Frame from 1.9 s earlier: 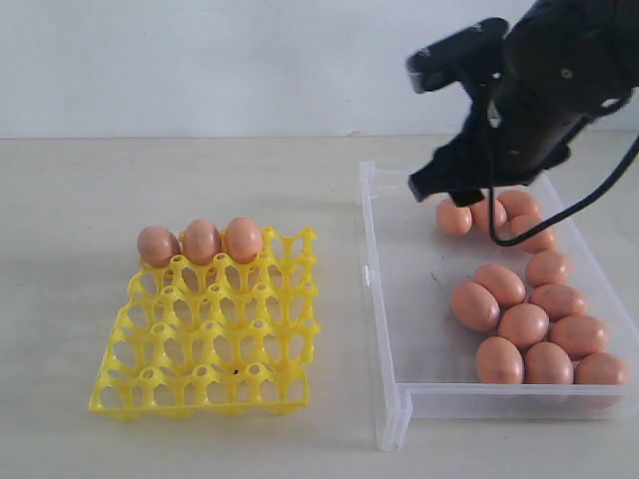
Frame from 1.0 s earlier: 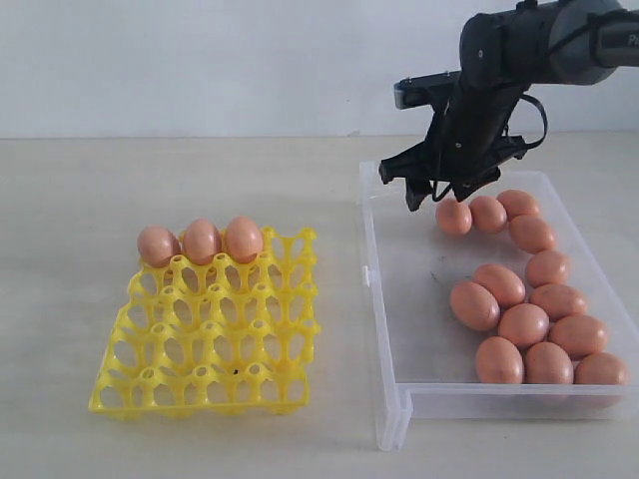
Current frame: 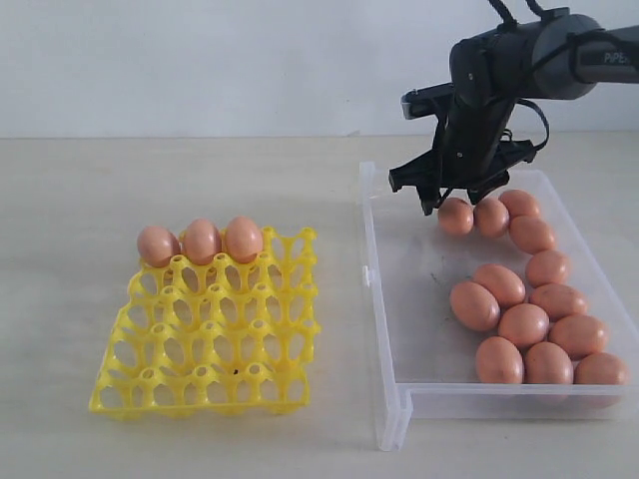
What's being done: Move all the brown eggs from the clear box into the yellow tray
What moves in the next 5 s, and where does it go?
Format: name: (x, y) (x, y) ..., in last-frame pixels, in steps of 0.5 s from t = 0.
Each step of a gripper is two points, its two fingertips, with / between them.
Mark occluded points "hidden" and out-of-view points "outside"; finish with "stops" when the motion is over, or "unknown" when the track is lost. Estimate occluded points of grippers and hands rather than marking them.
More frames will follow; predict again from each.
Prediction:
brown egg: (455, 217) (460, 216) (407, 195) (372, 179) (295, 200) (279, 215) (279, 223) (277, 228) (270, 243) (273, 246) (275, 249)
brown egg: (491, 218) (497, 225) (459, 208) hidden (457, 200) (456, 200) (456, 199) (459, 199) stops
brown egg: (474, 305) (474, 305) (451, 288) (461, 292) (462, 293) (462, 293) stops
brown egg: (498, 285) (498, 285) (480, 259) (479, 261) hidden hidden hidden hidden hidden hidden (485, 263)
yellow egg tray: (211, 324) (211, 324) (211, 324) (211, 324) (211, 324) (211, 324) (211, 324) (207, 326) (194, 332) stops
clear plastic box: (496, 301) (496, 301) (480, 281) stops
robot's right gripper: (427, 209)/(470, 199) (441, 211)/(473, 206) (394, 185)/(424, 177) (353, 180)/(379, 170) (280, 196)/(301, 181) (265, 223)/(286, 208) (267, 221)/(289, 208) (267, 234)/(288, 219) (265, 248)/(285, 229) (262, 252)/(288, 226) (255, 161)/(287, 136)

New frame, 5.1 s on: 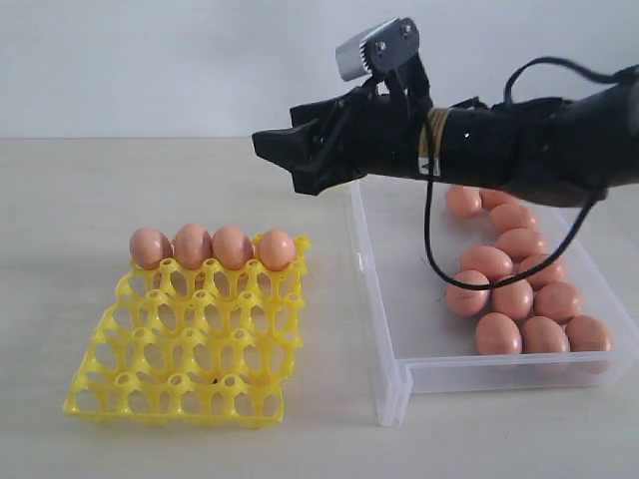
brown egg: (462, 200) hidden (462, 200) (462, 200) (462, 200) (461, 200) (456, 202) (458, 200) (459, 200) (437, 194) (382, 187)
brown egg: (467, 292) (467, 292) (467, 292) (467, 292) (467, 292) (467, 292) (467, 292) (467, 292) (467, 292) (461, 287) (455, 284)
clear plastic box: (485, 281) (485, 281) (485, 281) (485, 281) (485, 281) (485, 281) (485, 281) (485, 281) (485, 281) (477, 274) (472, 269)
robot's right gripper: (257, 146)/(292, 122) (391, 203)/(424, 198) (438, 158)/(465, 149) (348, 10)/(349, 10) (448, 143)/(483, 139) (455, 179)/(493, 172) (442, 189)/(479, 176) (435, 200)/(471, 189) (439, 196)/(470, 189) (433, 194)/(463, 187) (419, 186)/(448, 179)

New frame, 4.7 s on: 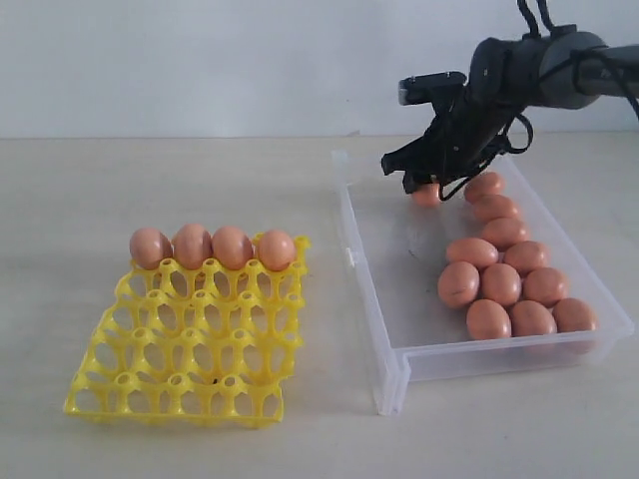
brown egg: (426, 191) (353, 185) (279, 180) (212, 184) (167, 227) (123, 269) (126, 268) (136, 271) (148, 263) stops
brown egg: (458, 284) (453, 283) (447, 282) (442, 280) stops
robot's right gripper: (407, 191)/(436, 185) (423, 189)/(452, 179) (364, 169)/(389, 158) (165, 187)/(189, 162) (97, 264)/(121, 234) (108, 276)/(131, 248) (112, 277)/(137, 251) (104, 291)/(146, 246) (77, 211)/(125, 170) (181, 210)/(181, 210) (308, 93)/(308, 93)

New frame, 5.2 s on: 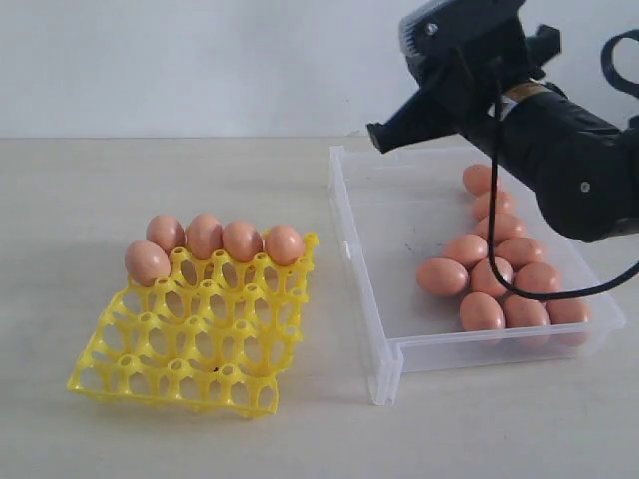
brown egg: (442, 277) (442, 277) (442, 277) (442, 277) (442, 277) (433, 264) (395, 240) (355, 197) (287, 187) (210, 235) (175, 258)
brown egg: (465, 251) (465, 251) (465, 251) hidden hidden hidden (466, 245) (453, 240) stops
robot's right gripper: (415, 65)/(415, 65) (449, 226)/(484, 208) (446, 255)/(456, 214) (416, 268)/(419, 226) (433, 291)/(433, 250) (443, 299)/(449, 263) (387, 259)/(404, 232) (343, 205)/(361, 190) (290, 209)/(301, 193) (198, 253)/(207, 232) (160, 283)/(171, 258)

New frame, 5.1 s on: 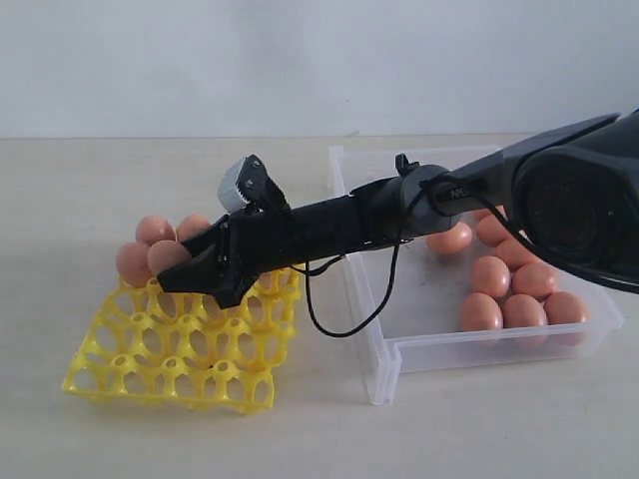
brown egg: (137, 264) (143, 261) (149, 257) stops
brown egg: (170, 261) (183, 258) (196, 255) stops
yellow egg tray: (191, 321) (202, 311) (214, 301) stops
robot's right gripper: (164, 283)/(177, 258) (173, 267)/(189, 244) (173, 269)/(192, 241) (165, 163)/(188, 127) (374, 135)/(414, 121) (435, 205)/(460, 178) (456, 239)/(464, 205) (441, 238)/(432, 202) (447, 259)/(440, 224) (436, 247)/(435, 220) (432, 250)/(454, 200)

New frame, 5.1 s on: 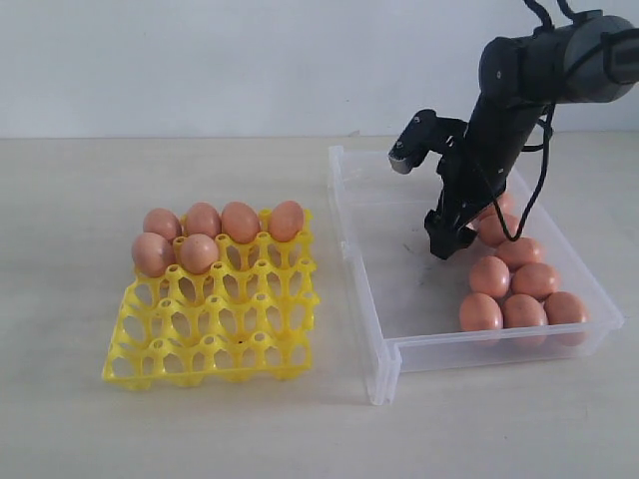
brown egg: (454, 233) (451, 224) (387, 197) (376, 181) (282, 209) (231, 238) (239, 240) (245, 242) stops
yellow egg tray: (215, 299) (215, 299) (215, 299) (215, 299) (215, 299) (217, 298) (222, 295) (226, 292) stops
robot's right gripper: (439, 250)/(465, 201) (437, 229)/(458, 211) (370, 196)/(396, 189) (351, 200)/(368, 187) (242, 219)/(252, 201) (229, 253)/(242, 234) (233, 251)/(246, 232) (229, 254)/(252, 220) (287, 98)/(331, 63) (437, 86)/(461, 72) outside

